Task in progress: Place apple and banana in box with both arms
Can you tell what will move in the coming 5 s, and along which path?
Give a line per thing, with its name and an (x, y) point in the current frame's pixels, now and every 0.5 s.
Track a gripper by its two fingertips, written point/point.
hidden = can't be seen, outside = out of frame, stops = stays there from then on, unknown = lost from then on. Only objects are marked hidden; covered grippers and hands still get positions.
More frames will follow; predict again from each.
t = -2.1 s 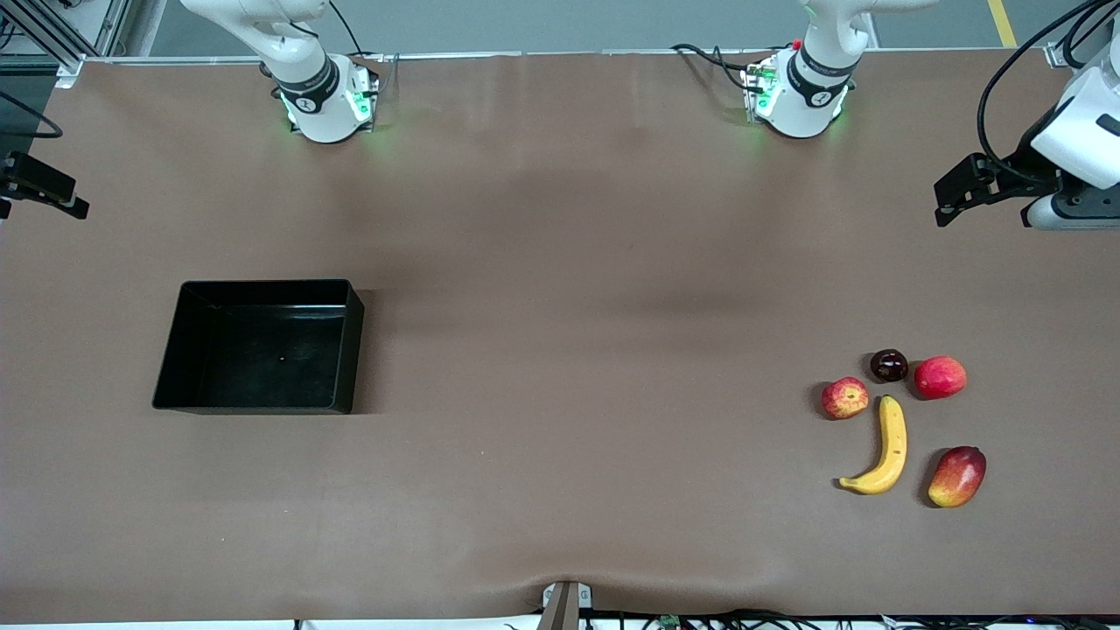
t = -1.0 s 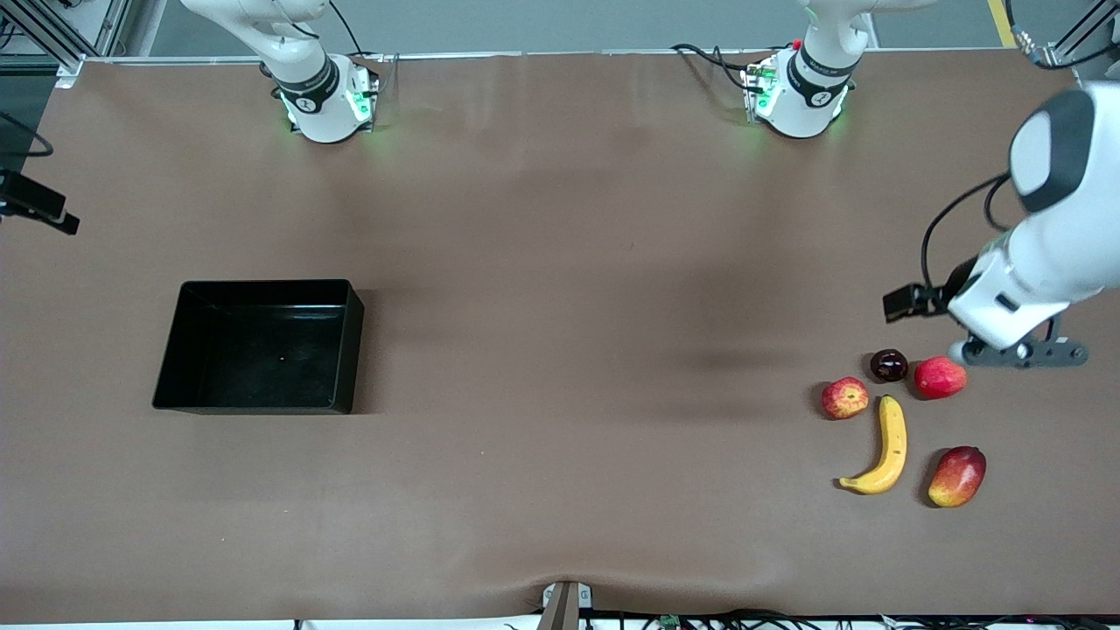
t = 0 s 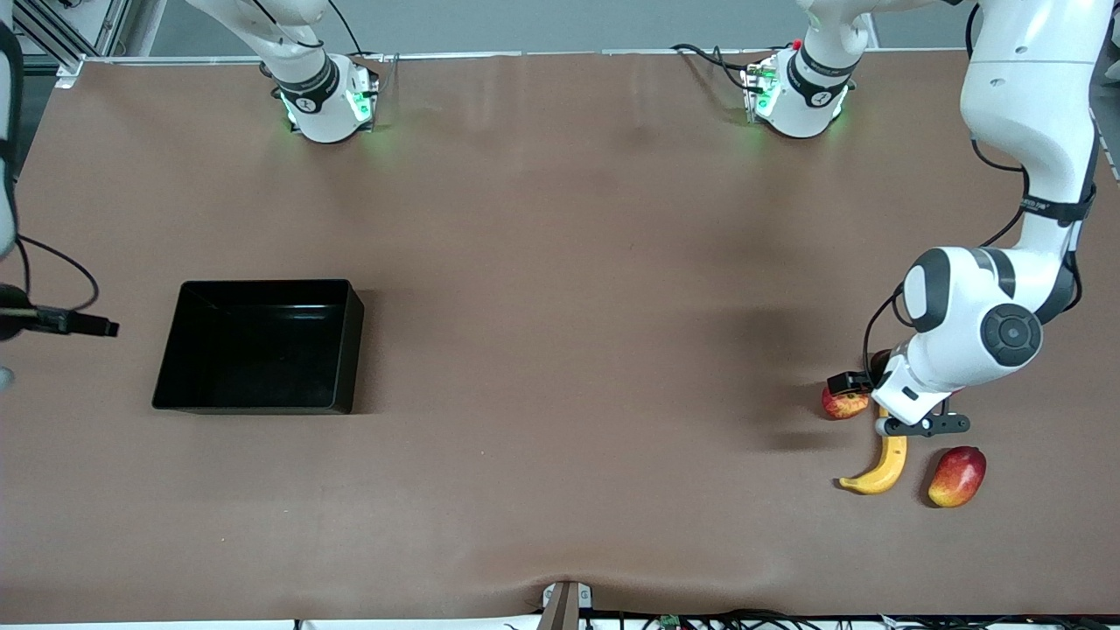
black box: (259, 347) (259, 347) (259, 346) (260, 345) (305, 352) (361, 360) (485, 362) (576, 364) (602, 365) stops
red-yellow apple: (845, 397) (843, 400) (845, 399) (851, 397) (863, 393) (873, 390) (873, 390) (849, 381) (803, 368) (753, 355) (712, 349)
robot's left gripper: (834, 392)/(882, 389) (823, 397)/(864, 394) (826, 400)/(858, 398) (835, 393)/(870, 392) (854, 388)/(891, 386) (859, 388)/(896, 385) (859, 387)/(897, 385) (839, 379)/(876, 374) (777, 366)/(814, 358) (727, 352)/(764, 343) (703, 342)/(740, 334)
robot's right gripper: (58, 324)/(113, 331) (118, 344)/(164, 344) (158, 343)/(179, 341) (174, 339)/(176, 339) (163, 336)/(165, 336) (269, 345)/(271, 345) (389, 348)/(391, 348) (499, 343)/(502, 343) (516, 347)/(525, 348) (428, 359)/(474, 367) (255, 353)/(308, 364)

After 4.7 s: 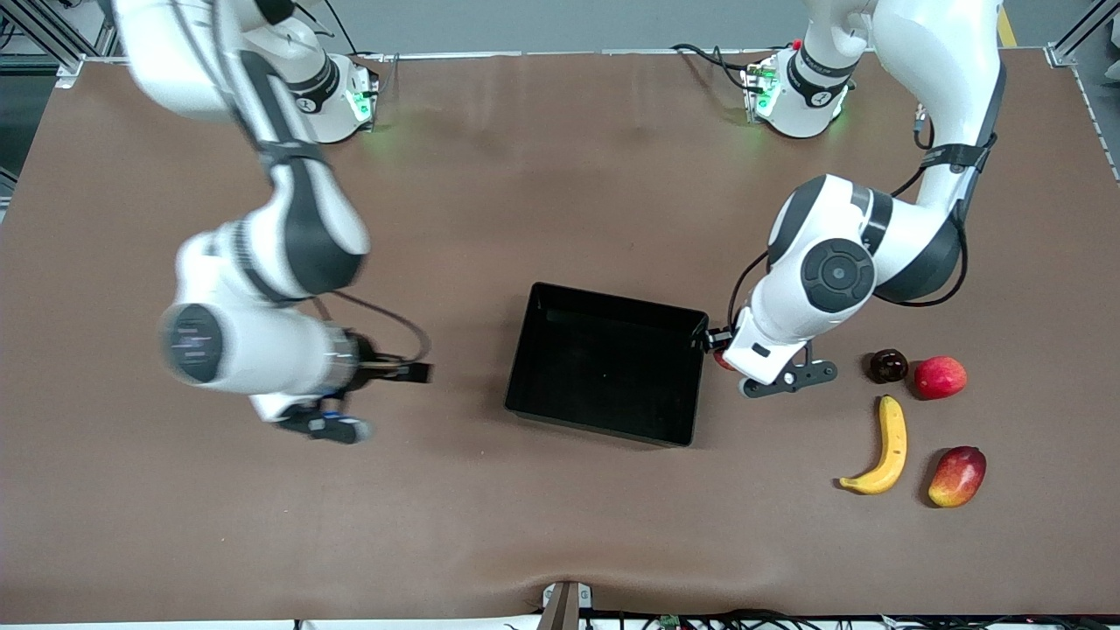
red-yellow apple: (735, 350) (699, 348) (674, 347) hidden hidden (647, 348) stops
robot's left gripper: (716, 347)/(752, 339) (693, 339)/(729, 331) (638, 345)/(672, 336) (628, 349)/(660, 342) (622, 351)/(663, 342) (647, 370)/(697, 361) (735, 379)/(790, 376) (827, 405)/(881, 405) (845, 435)/(898, 436) (863, 444)/(916, 446) (879, 444)/(930, 450)
robot's right gripper: (373, 363)/(425, 373) (188, 339)/(245, 351) (85, 276)/(152, 287) (37, 205)/(110, 216) (21, 209)/(94, 222) (27, 208)/(99, 219) stops

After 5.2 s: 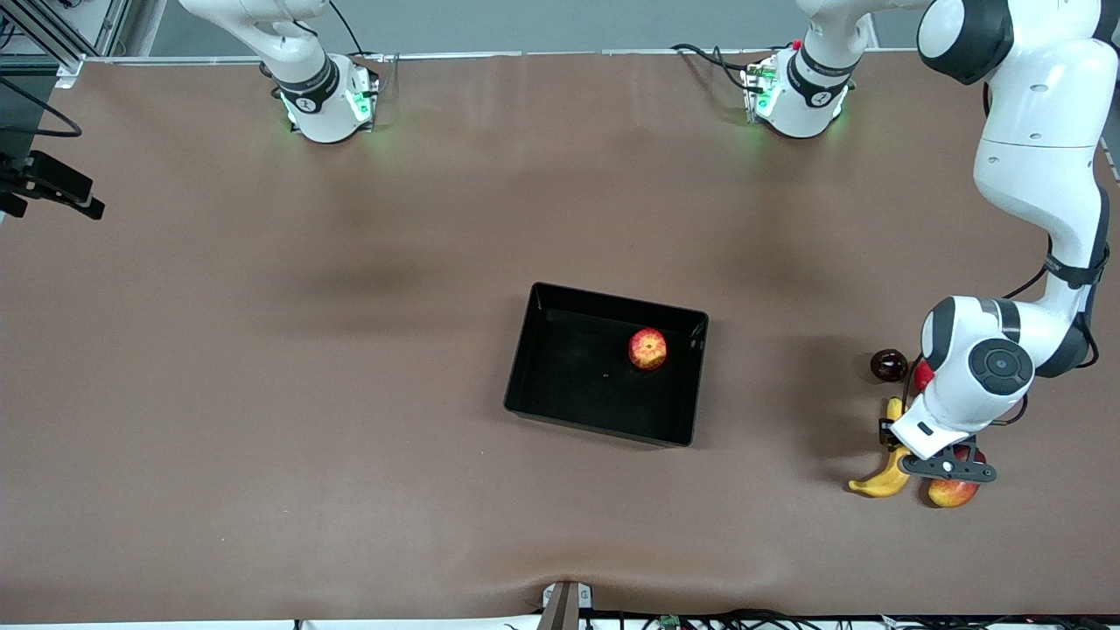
yellow banana: (891, 453) (884, 457) (846, 430) (758, 402) (708, 387) (658, 373) (610, 359) (603, 364) (584, 367) (574, 367) (572, 367)
robot's left gripper: (890, 447)/(924, 451) (886, 454)/(905, 456) (854, 424)/(875, 427) (758, 396)/(779, 397) (671, 365)/(690, 364) (624, 350)/(643, 348) (608, 345)/(626, 343) (600, 352)/(619, 351) (584, 358)/(602, 357) (576, 361)/(593, 361) (566, 370)/(605, 369)

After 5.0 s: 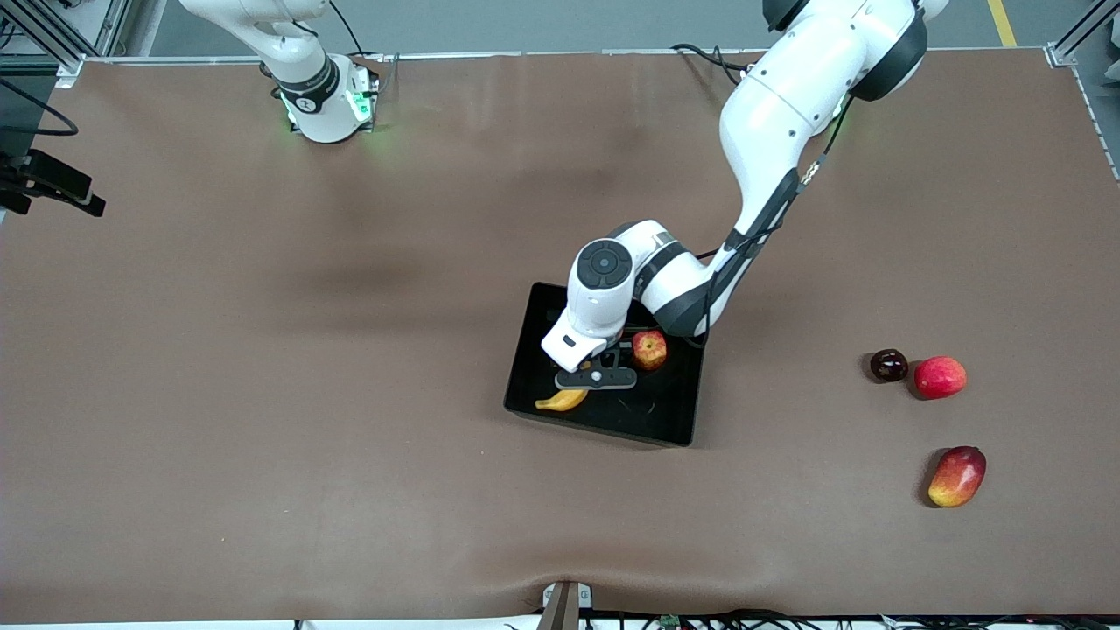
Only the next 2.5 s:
robot's left gripper: (567, 369)/(603, 368) (641, 396)/(697, 386) (784, 384)/(848, 365) (882, 331)/(956, 318) (911, 260)/(989, 254) (905, 216)/(982, 212)

